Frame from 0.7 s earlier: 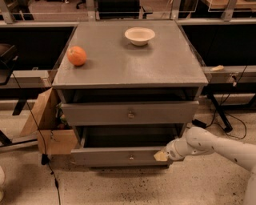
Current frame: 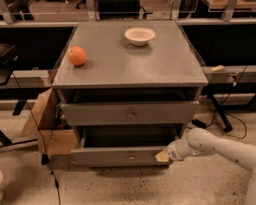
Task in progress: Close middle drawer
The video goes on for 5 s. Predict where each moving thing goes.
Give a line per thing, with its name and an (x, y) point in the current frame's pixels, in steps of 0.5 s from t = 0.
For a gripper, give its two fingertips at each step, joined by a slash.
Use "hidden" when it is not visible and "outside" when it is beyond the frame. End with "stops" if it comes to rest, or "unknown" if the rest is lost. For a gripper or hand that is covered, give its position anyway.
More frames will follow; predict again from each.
gray drawer with knob: (129, 146) (129, 145) (129, 145) (129, 144) (129, 144) (129, 143) (129, 142) stops
robot gripper: (157, 160)/(156, 156) (157, 160)/(156, 156) (158, 159)/(156, 156) (157, 158)/(156, 155) (156, 158)/(155, 155) (151, 160)/(150, 157) (148, 166)/(147, 163) (150, 166)/(148, 163) (151, 159)/(149, 156) (152, 153)/(151, 149) (152, 151)/(151, 147)

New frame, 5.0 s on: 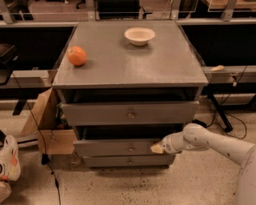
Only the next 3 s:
robot gripper: (152, 151)/(151, 147) (153, 149)/(152, 145) (150, 148)/(148, 145) (146, 149)/(145, 146) (144, 153)/(143, 150) stops

